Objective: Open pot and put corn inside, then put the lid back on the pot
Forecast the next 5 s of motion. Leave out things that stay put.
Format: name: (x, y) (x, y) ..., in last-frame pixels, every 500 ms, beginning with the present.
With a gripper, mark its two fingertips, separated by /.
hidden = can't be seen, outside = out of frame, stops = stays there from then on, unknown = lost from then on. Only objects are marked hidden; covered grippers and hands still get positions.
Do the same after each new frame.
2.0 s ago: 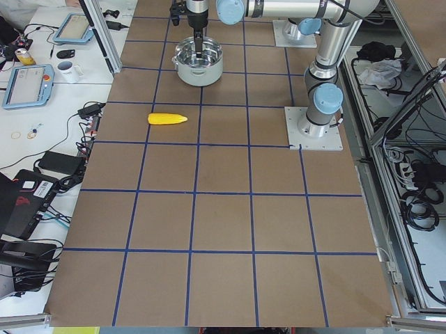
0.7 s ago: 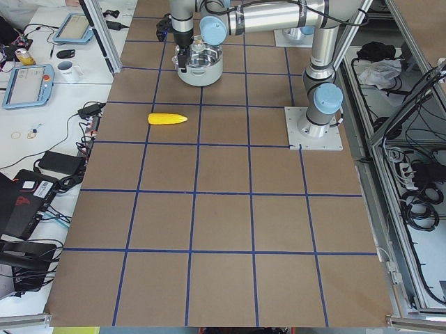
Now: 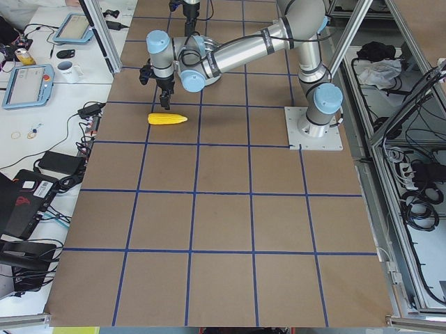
yellow corn cob: (167, 119) (167, 119) (166, 118) (164, 115) (162, 112) (162, 102) (163, 95) (164, 87) (173, 64) (188, 44) (195, 43)
glass pot lid: (199, 52) (199, 52) (199, 52) (199, 52) (199, 52) (198, 49) (197, 45) (197, 41) (194, 23) hidden hidden
left gripper: (167, 109)/(167, 99) (167, 119)/(168, 108) (168, 125)/(168, 114) (167, 121)/(167, 112) (166, 117)/(166, 109) (167, 109)/(167, 101) (168, 100)/(168, 93) (170, 92)/(170, 85) (178, 70)/(178, 62) (193, 49)/(193, 43) (200, 48)/(200, 41)
right gripper: (188, 38)/(191, 31) (191, 44)/(193, 36) (193, 48)/(195, 40) (195, 49)/(196, 42) (196, 49)/(197, 43) (196, 47)/(197, 41) (196, 42)/(197, 37) (196, 37)/(197, 32) (194, 19)/(194, 15) outside outside

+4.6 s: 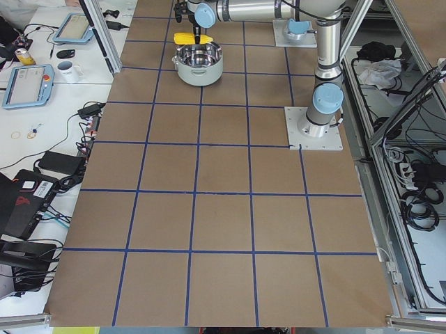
yellow corn cob: (192, 39) (196, 44) (199, 49) (199, 54) (199, 58) stops
left gripper: (197, 44)/(197, 38) (200, 50)/(200, 43) (203, 54)/(203, 47) (204, 55)/(203, 47) (204, 57)/(203, 47) (202, 52)/(202, 42) (198, 52)/(198, 43) (194, 53)/(194, 44) (192, 56)/(193, 47) (192, 60)/(193, 50) (193, 63)/(194, 53)

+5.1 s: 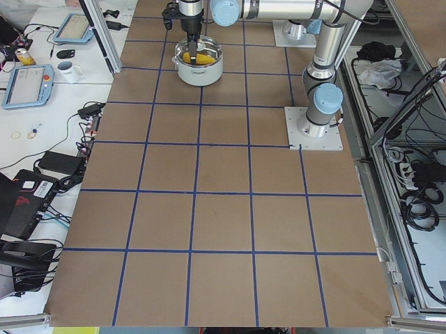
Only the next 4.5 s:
right gripper: (197, 49)/(197, 44) (197, 49)/(197, 44) (197, 49)/(197, 44) (196, 49)/(197, 44) (196, 49)/(197, 44) (195, 50)/(197, 43) (195, 50)/(197, 42) (194, 42)/(195, 34) (193, 35)/(195, 26) (193, 31)/(194, 22)

